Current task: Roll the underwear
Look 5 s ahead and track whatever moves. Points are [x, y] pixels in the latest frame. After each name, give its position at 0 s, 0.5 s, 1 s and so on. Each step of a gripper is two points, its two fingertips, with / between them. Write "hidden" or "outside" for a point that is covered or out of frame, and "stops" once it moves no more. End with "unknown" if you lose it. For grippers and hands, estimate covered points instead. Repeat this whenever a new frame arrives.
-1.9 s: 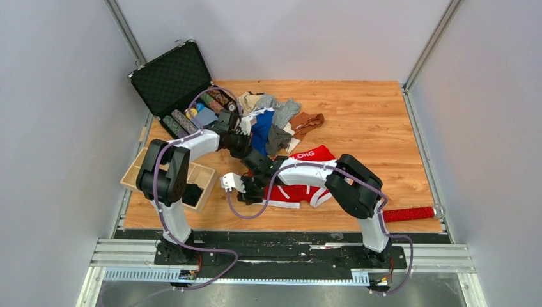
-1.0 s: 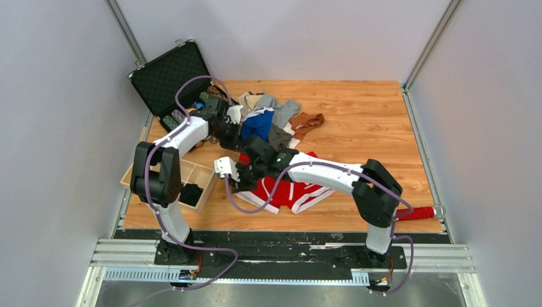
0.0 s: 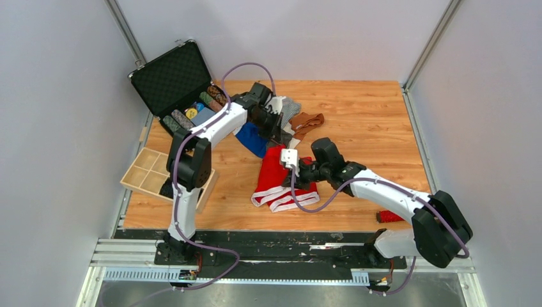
red underwear with white trim: [285, 180] [286, 181] [291, 181] [299, 179] [306, 178] [302, 178] [292, 175] [291, 173] [295, 171] [299, 174] [304, 175]
robot's left gripper: [281, 143]/[281, 143] [292, 147]/[292, 147] [297, 148]/[297, 148] [299, 144]/[299, 144] [304, 136]/[304, 136] [280, 143]/[280, 143] [256, 131]/[256, 131] [283, 136]/[283, 136] [299, 138]/[299, 138] [301, 142]/[301, 142] [311, 143]/[311, 143]
robot's right gripper: [281, 185]/[281, 184] [292, 188]/[292, 186] [299, 189]/[299, 188] [297, 176]/[297, 175] [301, 176]/[301, 175] [281, 185]/[281, 184] [252, 177]/[252, 176] [284, 174]/[284, 173] [302, 176]/[303, 175] [309, 180]/[309, 179] [317, 184]/[318, 183]

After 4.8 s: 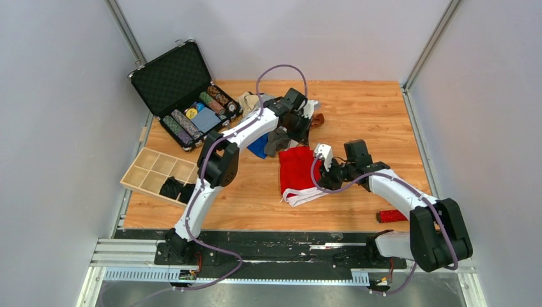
red underwear with white trim: [302, 175] [307, 175] [310, 175] [310, 175] [311, 175] [314, 172] [318, 169] [321, 170] stops
robot's left gripper: [308, 145]/[308, 145] [312, 142]/[319, 145] [290, 131]/[302, 138] [281, 179]/[289, 189] [299, 179]/[301, 195] [301, 184]/[301, 200] [301, 182]/[301, 197] [303, 179]/[302, 194] [300, 177]/[300, 193] [298, 173]/[298, 190] [302, 179]/[300, 192]
robot's right gripper: [316, 184]/[316, 183] [323, 184]/[325, 181] [332, 167]/[343, 159] [318, 148]/[329, 146] [314, 151]/[321, 150] [322, 149]/[323, 149] [326, 142]/[327, 142] [334, 147]/[344, 148] [338, 169]/[344, 170] [331, 181]/[339, 183] [333, 184]/[340, 186]

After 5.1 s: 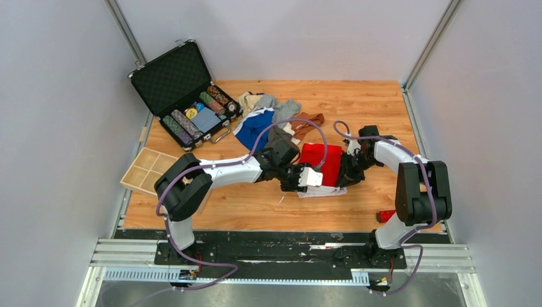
red underwear with white trim: [323, 170] [326, 172] [330, 174] [330, 174] [329, 174] [306, 179] [287, 184] stops
robot's left gripper: [303, 180]/[301, 191] [307, 186]/[307, 186] [322, 192]/[321, 193] [316, 182]/[313, 203] [277, 155]/[288, 169] [268, 170]/[280, 179] [269, 174]/[279, 180] [273, 187]/[271, 208] [276, 196]/[270, 215] [277, 202]/[270, 215] [273, 209]/[273, 210]
robot's right gripper: [336, 185]/[338, 186] [345, 178]/[345, 178] [355, 180]/[356, 180] [356, 166]/[366, 166] [346, 158]/[356, 158] [294, 189]/[306, 194] [311, 174]/[317, 171] [311, 210]/[307, 192] [310, 215]/[305, 199] [309, 209]/[306, 200] [307, 203]/[306, 200]

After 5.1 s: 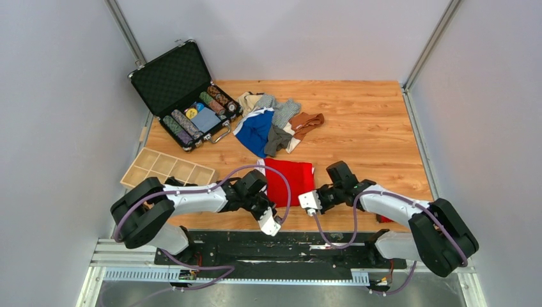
red underwear with white trim: [286, 183] [292, 185] [294, 196] [297, 200] [299, 201] [299, 196] [299, 190] [298, 185] [298, 179] [297, 175] [295, 173]
robot's left gripper: [273, 208]/[273, 208] [269, 203]/[269, 203] [267, 209]/[261, 218] [275, 211]/[267, 223] [279, 220]/[275, 226] [275, 208]/[275, 208] [276, 197]/[276, 197] [283, 176]/[283, 176] [283, 169]/[283, 169] [283, 164]/[283, 164] [283, 161]/[283, 165]
robot's right gripper: [308, 204]/[308, 201] [310, 205]/[310, 204] [317, 221]/[317, 220] [317, 222]/[317, 221] [317, 223]/[317, 222] [317, 219]/[317, 217] [318, 202]/[318, 201] [321, 188]/[321, 188] [323, 177]/[323, 177] [320, 175]/[322, 176] [320, 172]/[329, 162]

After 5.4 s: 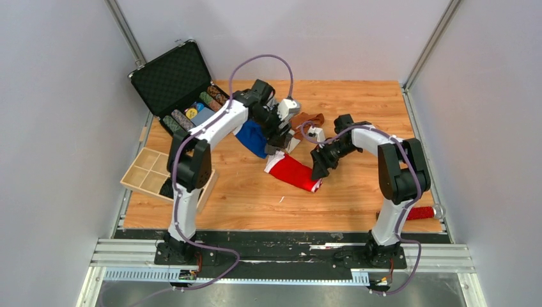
red underwear with white trim: [293, 172] [290, 183] [288, 193] [288, 192] [288, 192] [288, 192] [288, 192] [288, 189] [287, 184] [284, 182] [281, 181]
robot's left gripper: [278, 135]/[284, 147] [258, 178]/[270, 181] [275, 165]/[286, 169] [246, 115]/[264, 130] [263, 186]/[256, 207] [280, 205]/[269, 217] [289, 208]/[281, 215] [288, 215]/[287, 216] [293, 206]/[293, 206] stops
robot's right gripper: [311, 179]/[316, 172] [302, 201]/[306, 196] [300, 210]/[306, 202] [312, 176]/[323, 150] [306, 217]/[301, 201] [301, 224]/[295, 212] [301, 224]/[297, 216] [300, 223]/[295, 214] [296, 216]/[293, 198] [296, 214]/[294, 201] [293, 209]/[292, 199]

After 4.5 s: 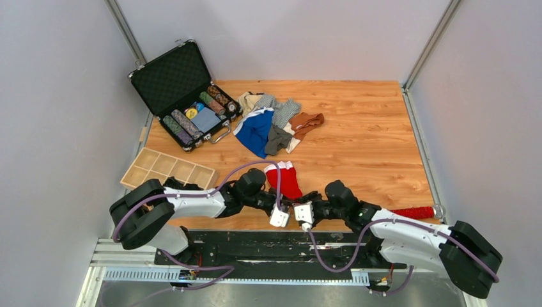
robot's left gripper: [294, 204]/[294, 204] [293, 202]/[293, 202] [289, 194]/[287, 204] [252, 181]/[253, 199] [241, 186]/[241, 203] [274, 195]/[267, 210] [282, 206]/[273, 216] [276, 201]/[274, 204] [276, 200]/[276, 200] [278, 195]/[278, 195] [284, 196]/[284, 196]
robot's right gripper: [296, 214]/[294, 201] [293, 209]/[292, 199] [289, 202]/[289, 199] [291, 202]/[290, 199] [284, 207]/[283, 206] [285, 208]/[285, 208] [282, 201]/[283, 201] [282, 200]/[282, 201] [282, 193]/[286, 194] [310, 183]/[315, 158] [291, 202]/[288, 183]

